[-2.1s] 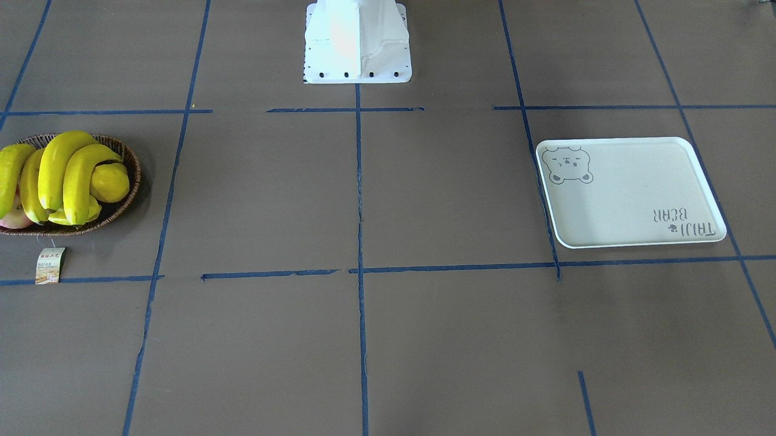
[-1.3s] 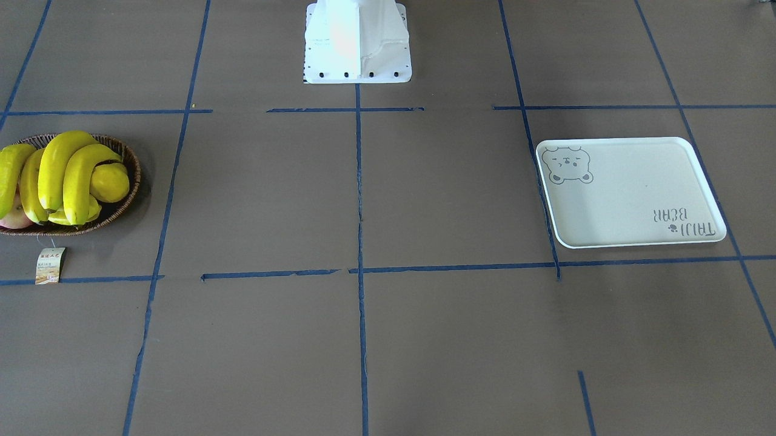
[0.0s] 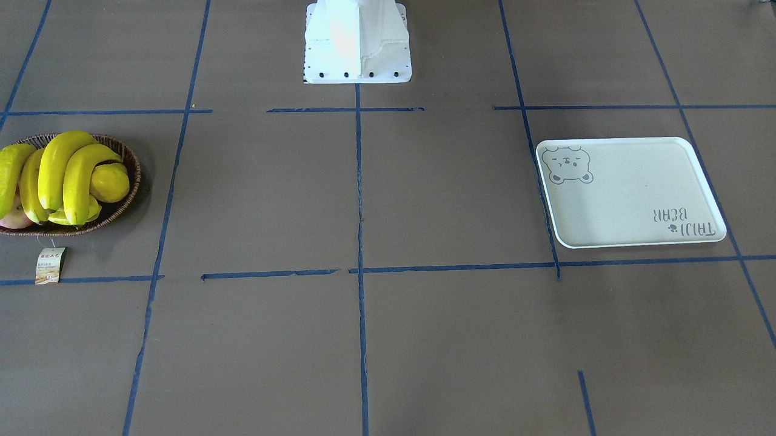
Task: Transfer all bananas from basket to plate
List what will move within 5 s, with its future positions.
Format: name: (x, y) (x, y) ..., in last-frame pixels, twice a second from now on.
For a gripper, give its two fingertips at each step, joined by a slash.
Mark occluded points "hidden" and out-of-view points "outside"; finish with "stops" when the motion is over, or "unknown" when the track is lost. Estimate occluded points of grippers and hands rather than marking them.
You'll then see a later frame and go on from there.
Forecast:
robot's right gripper: outside outside outside outside outside outside outside (6, 138)/outside (28, 143)/outside (26, 148)/outside (23, 151)/outside

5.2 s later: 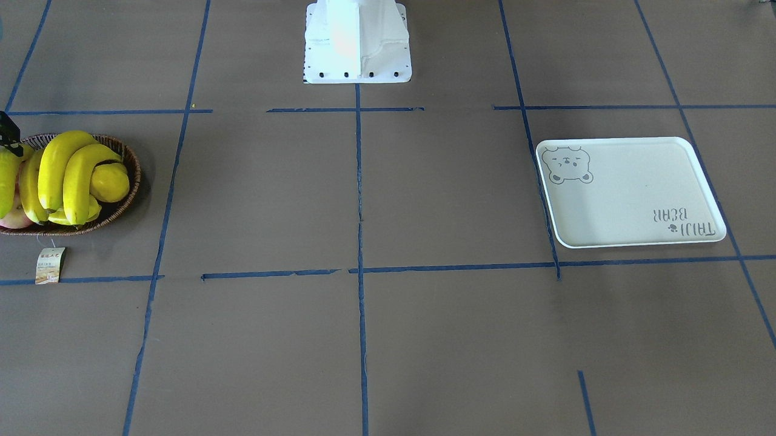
greenish-yellow banana: (7, 177) (6, 176) (5, 176) (4, 176) hidden hidden hidden hidden (225, 157) (287, 128) (348, 99)
robot's left gripper: outside outside outside outside outside outside outside (719, 202)/(685, 198) (607, 204)/(582, 202) (486, 178)/(466, 173) (412, 151)/(387, 141)
robot's right gripper: (22, 152)/outside (24, 154)/outside (27, 153)/outside (20, 154)/(2, 159) outside outside (7, 159)/outside (163, 154)/(145, 160) (262, 135)/(246, 142) (320, 109)/(306, 119) (368, 75)/(354, 87)

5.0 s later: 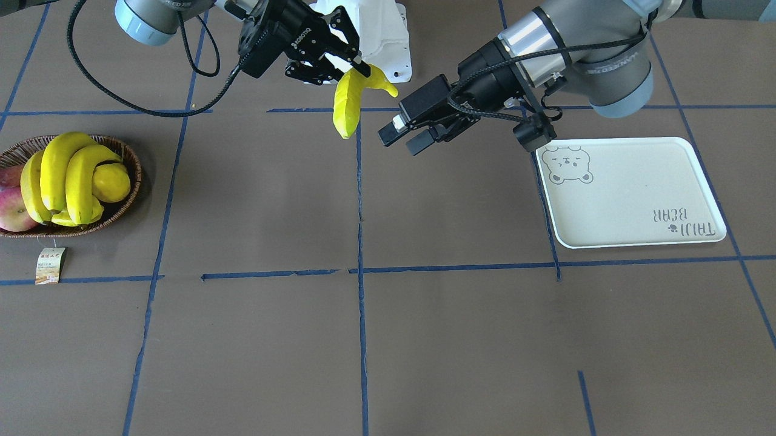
greenish-yellow banana: (353, 97) (353, 100) (354, 102) (357, 98) (361, 94) (381, 106) (417, 134) (478, 153) (558, 166) (638, 180) (679, 189)
robot's left gripper: (408, 149)/(383, 139) (369, 127)/(340, 110) (366, 128)/(335, 104) (359, 122)/(327, 94) (355, 108)/(341, 96) (362, 106)/(350, 95) (391, 138)/(379, 131) (517, 185)/(507, 185) (639, 191)/(630, 194) (682, 199)/(672, 204) (688, 200)/(678, 206)
robot's right gripper: (369, 74)/(356, 85) (374, 70)/(361, 82) (374, 70)/(360, 82) (374, 71)/(360, 83) (373, 70)/(359, 83) (379, 52)/(343, 85) (360, 48)/(324, 84) (302, 98)/(264, 124) (258, 139)/(214, 156) stops

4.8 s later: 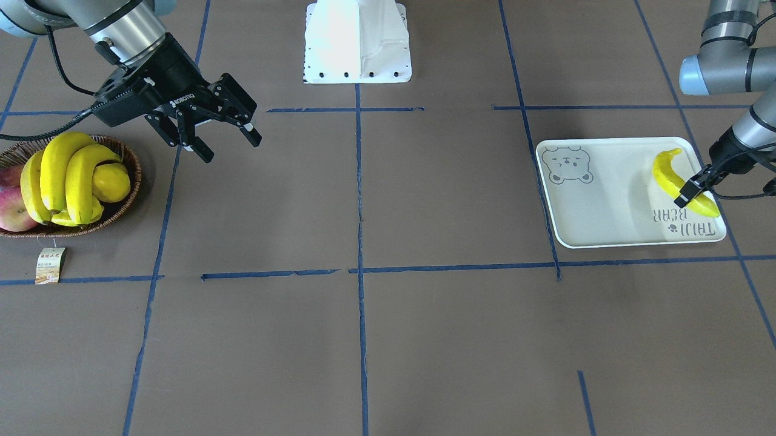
robot's left gripper: (687, 200)/(678, 206) (695, 196)/(674, 208) (702, 197)/(677, 210) (703, 200)/(679, 212) (701, 204)/(677, 215) (689, 196)/(665, 206) (684, 193)/(660, 201) stops
robot's right gripper: (257, 145)/(214, 160) (257, 143)/(213, 158) (220, 149)/(174, 162) (145, 130)/(95, 140) (84, 126)/(41, 137) (61, 131)/(19, 140) (59, 136)/(18, 143) (59, 137)/(18, 144) (73, 139)/(32, 146) (81, 140)/(45, 146) (72, 144)/(55, 147)

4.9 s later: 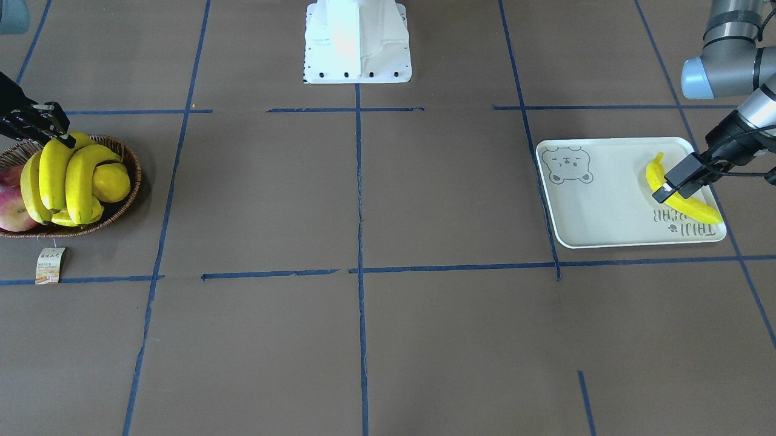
plump yellow banana: (57, 166) (27, 148) (64, 146) (146, 156) (225, 164) (264, 149) (303, 135) (342, 121) (346, 121) (350, 121) (362, 131)
robot's left gripper: (680, 197)/(656, 200) (679, 196)/(656, 199) (679, 196)/(655, 199) (643, 206)/(622, 209) (557, 209)/(538, 211) (463, 185)/(445, 182) (404, 159)/(380, 151) (362, 136)/(336, 125) (343, 128)/(318, 117) (337, 132)/(325, 126) (341, 135)/(328, 129)
robot's right gripper: (75, 144)/(55, 147) (47, 137)/(30, 140) (28, 115)/(13, 122) (126, 146)/(110, 154) (239, 137)/(223, 145) (299, 111)/(283, 120) (340, 97)/(324, 107) (351, 91)/(335, 102) (353, 89)/(338, 100) (355, 83)/(335, 97) (357, 65)/(319, 94)

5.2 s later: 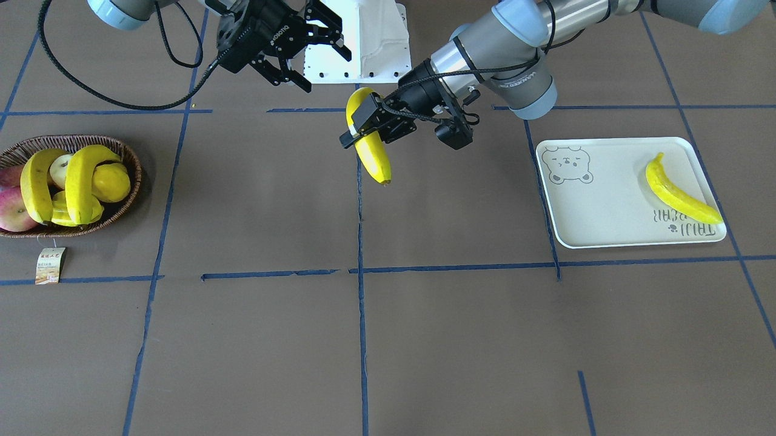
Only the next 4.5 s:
plump yellow banana: (367, 136) (482, 181) (594, 178) (626, 179) (633, 184) (639, 189) stops
robot's left gripper: (355, 149)/(343, 144) (465, 199)/(453, 197) (591, 196)/(579, 197) (636, 185)/(623, 186) (642, 187)/(629, 190) (657, 182)/(625, 185) (681, 176)/(655, 175) (679, 182)/(656, 180) (673, 194)/(650, 192) (670, 195)/(647, 193)
robot's right gripper: (349, 58)/(312, 87) (317, 41)/(281, 71) (294, 62)/(258, 87) (284, 75)/(247, 97) (282, 76)/(245, 98) (278, 78)/(241, 100) (231, 105)/(194, 119) (155, 120)/(113, 131) (103, 135)/(65, 148) (97, 141)/(59, 153)

